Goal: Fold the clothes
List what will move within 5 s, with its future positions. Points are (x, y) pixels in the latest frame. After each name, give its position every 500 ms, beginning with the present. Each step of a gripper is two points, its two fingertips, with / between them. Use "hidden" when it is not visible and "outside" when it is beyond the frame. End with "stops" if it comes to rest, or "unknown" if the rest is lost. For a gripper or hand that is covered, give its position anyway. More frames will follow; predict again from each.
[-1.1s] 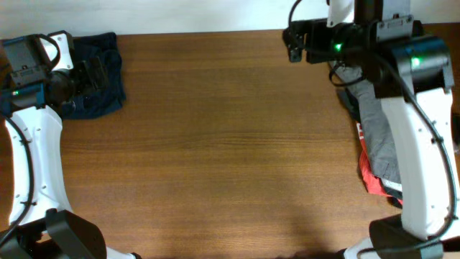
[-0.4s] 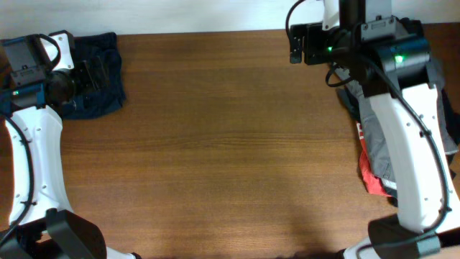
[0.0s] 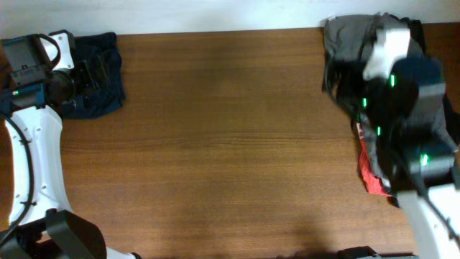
robot's left gripper: (70, 79)/(106, 69) (70, 79)/(106, 69) (70, 79)/(106, 69) (70, 79)/(106, 69) (70, 79)/(106, 69) (71, 80)/(107, 71) (92, 72)/(135, 70) (110, 133)/(151, 134) (113, 154)/(154, 156) (114, 162)/(153, 161) (115, 165)/(154, 164)
robot's right gripper: (328, 54)/(373, 53) (327, 129)/(367, 129) (323, 149)/(359, 150) (321, 156)/(357, 156) stops

